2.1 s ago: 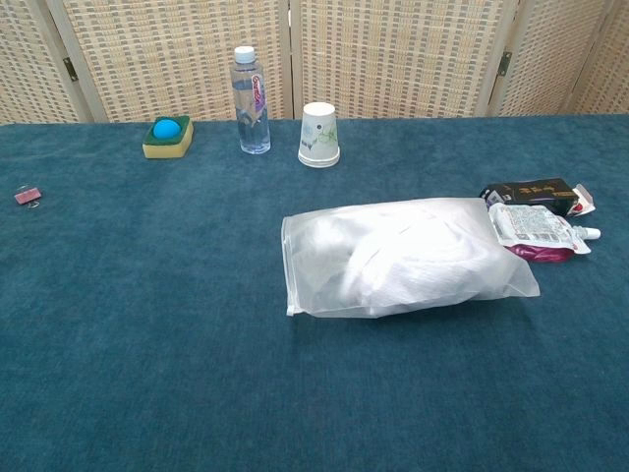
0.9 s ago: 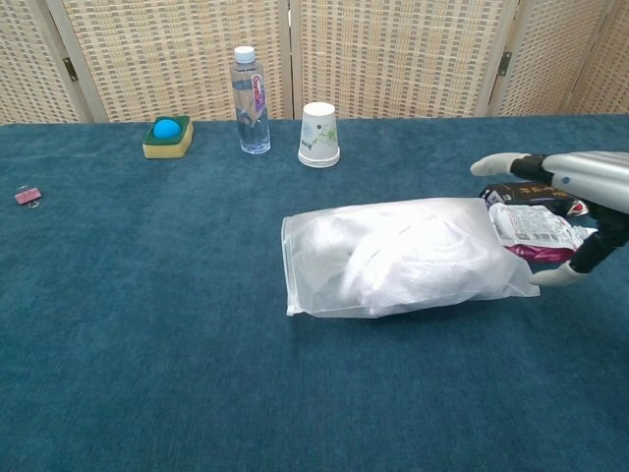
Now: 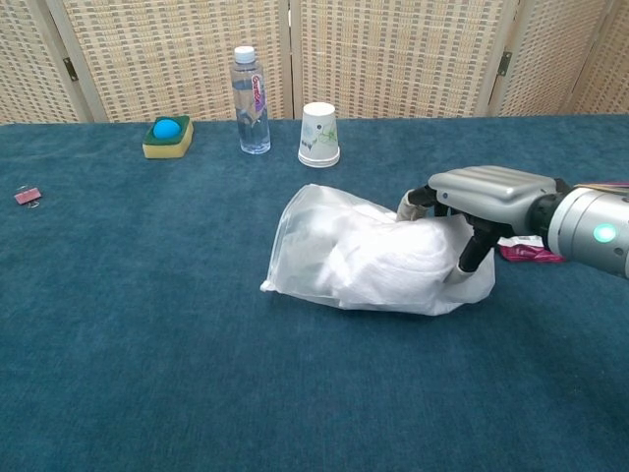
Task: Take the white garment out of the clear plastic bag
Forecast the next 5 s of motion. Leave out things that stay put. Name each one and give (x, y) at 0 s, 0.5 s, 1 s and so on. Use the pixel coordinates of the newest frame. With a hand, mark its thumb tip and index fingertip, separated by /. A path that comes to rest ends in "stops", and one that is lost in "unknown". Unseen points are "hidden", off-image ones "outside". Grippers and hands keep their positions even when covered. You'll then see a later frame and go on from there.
clear plastic bag: (378, 255) (369, 234) (334, 190) (295, 123) (274, 102) (266, 98) (264, 97) (254, 100) (251, 93) (239, 88) (236, 84)
white garment: (384, 257) (371, 236) (340, 195) (304, 131) (285, 110) (277, 106) (275, 104) (269, 107) (267, 101) (262, 98) (270, 96)
left robot hand: outside outside outside (13, 136)/(35, 62) (57, 118)/(81, 30) (86, 110)/(109, 14) (108, 113)/(129, 9) (99, 101)/(118, 2) (102, 113)/(136, 20) (99, 122)/(152, 25) (120, 144)/(182, 29)
right robot hand: (441, 286)/(402, 226) (428, 261)/(392, 204) (418, 228)/(374, 162) (405, 185)/(362, 98) (395, 171)/(351, 76) (390, 169)/(345, 70) (388, 169)/(342, 67) (386, 171)/(340, 69) (384, 166)/(339, 62) (383, 164)/(336, 57) (379, 157)/(331, 46)

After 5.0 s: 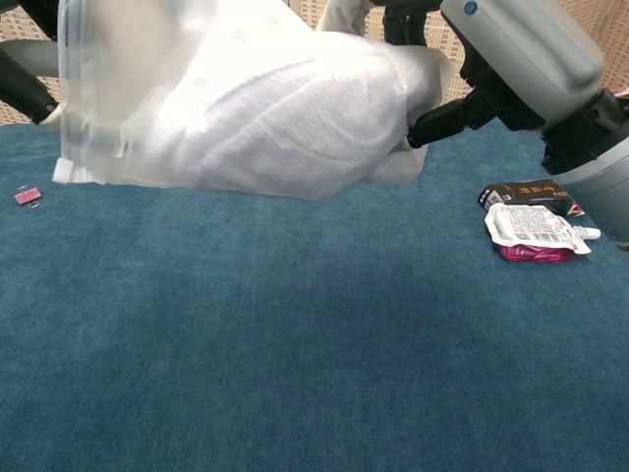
clear plastic bag: (236, 84) (248, 81) (253, 80) (265, 90) (297, 107) (318, 130) (317, 186) (268, 233) (224, 250) (224, 252) (221, 255)
white garment: (270, 96) (288, 96) (291, 97) (285, 107) (286, 115) (288, 132) (274, 172) (230, 215) (192, 237) (191, 240) (189, 243)
left robot hand: (120, 144)/(182, 29) (151, 116)/(186, 44) (165, 76)/(179, 41) (143, 46)/(147, 28) (106, 50)/(102, 37) (83, 63)/(77, 50) (68, 79)/(65, 67) (60, 109)/(58, 97) (59, 137)/(57, 125) (59, 146)/(57, 133) (57, 152)/(56, 139)
right robot hand: (379, 157)/(331, 46) (377, 159)/(331, 47) (379, 163)/(335, 52) (390, 170)/(348, 67) (405, 174)/(366, 81) (414, 185)/(378, 103) (431, 198)/(382, 118) (449, 198)/(401, 112) (456, 214)/(409, 133) (411, 265)/(361, 197) (371, 294)/(323, 231)

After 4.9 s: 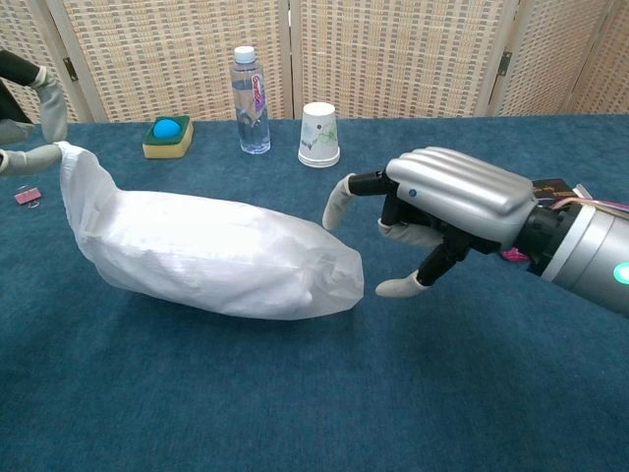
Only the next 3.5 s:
clear plastic bag: (222, 255) (221, 258) (239, 256) (312, 228) (417, 177) (471, 175) (462, 185) (455, 202)
white garment: (190, 243) (190, 246) (199, 243) (224, 213) (232, 186) (227, 224) (228, 238) (231, 254)
left robot hand: (58, 151)/(56, 139) (54, 155)/(53, 143) (46, 160)/(43, 148) (25, 154)/(20, 143) (26, 145)/(20, 133) (24, 149)/(20, 137) (14, 146)/(17, 108) (0, 133)/(15, 56)
right robot hand: (379, 290)/(328, 226) (348, 290)/(316, 245) (347, 261)/(339, 249) (423, 223)/(415, 212) (528, 145)/(521, 133) (569, 138)/(552, 103) (574, 158)/(536, 64) (586, 153)/(541, 26)

